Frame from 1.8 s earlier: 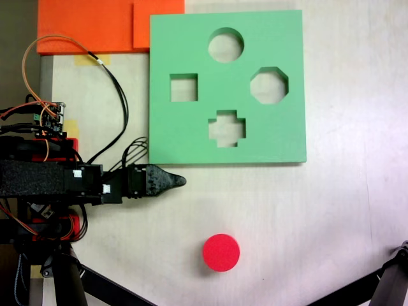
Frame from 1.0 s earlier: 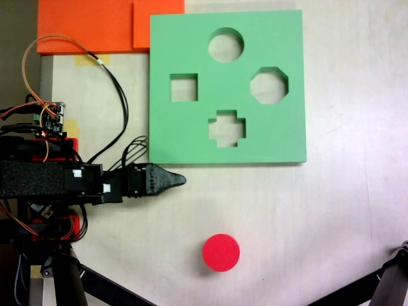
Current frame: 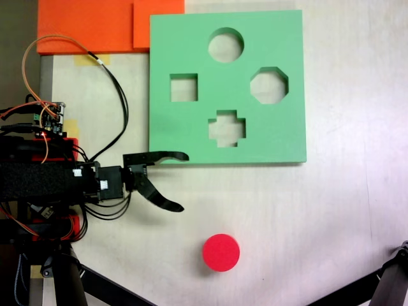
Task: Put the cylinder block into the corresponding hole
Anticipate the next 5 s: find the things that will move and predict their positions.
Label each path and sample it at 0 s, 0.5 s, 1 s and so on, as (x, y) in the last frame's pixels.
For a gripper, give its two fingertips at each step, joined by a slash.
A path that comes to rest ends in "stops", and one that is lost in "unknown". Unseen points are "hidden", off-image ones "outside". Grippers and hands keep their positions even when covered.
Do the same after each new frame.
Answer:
red cylinder block: (221, 252) (221, 252) (221, 252) (225, 252) (241, 249) (242, 250) (244, 249) (247, 245) (248, 229) (244, 163) (239, 114)
black robot gripper: (188, 158)/(183, 209) (200, 167)/(182, 227) (222, 199)/(194, 253) (240, 225)/(208, 272) (243, 228)/(224, 266) (248, 228)/(221, 273) (253, 228)/(225, 273) (258, 227)/(235, 270) (260, 212)/(245, 254) (250, 140)/(251, 184) (239, 88)/(252, 132)

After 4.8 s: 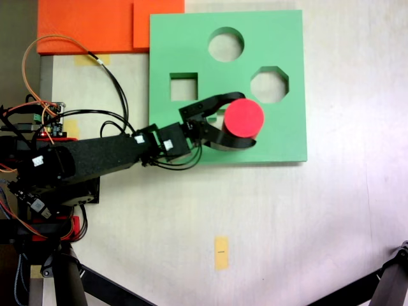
red cylinder block: (242, 122) (233, 102) (224, 81) (214, 61) (219, 51) (225, 42) (229, 35) (229, 34) (230, 34) (231, 34) (227, 37)
black robot gripper: (244, 96)/(255, 142) (231, 76)/(248, 118) (218, 55)/(241, 93) (206, 34)/(233, 69) (211, 26)/(239, 59) (216, 18)/(244, 49) (219, 12)/(248, 46) (216, 16)/(248, 63) (221, 10)/(253, 55) (228, 9)/(256, 45) (214, 23)/(243, 60)

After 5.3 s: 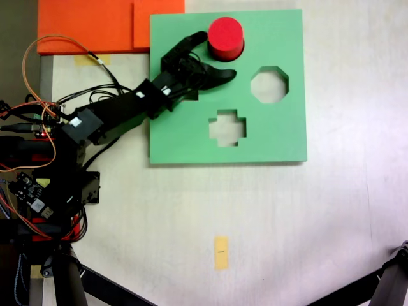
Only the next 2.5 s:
black robot gripper: (206, 34)/(235, 73) (197, 57)/(219, 97) (205, 182)/(206, 181) (197, 180)/(198, 180) (189, 179)/(190, 178) (185, 178)/(186, 177)

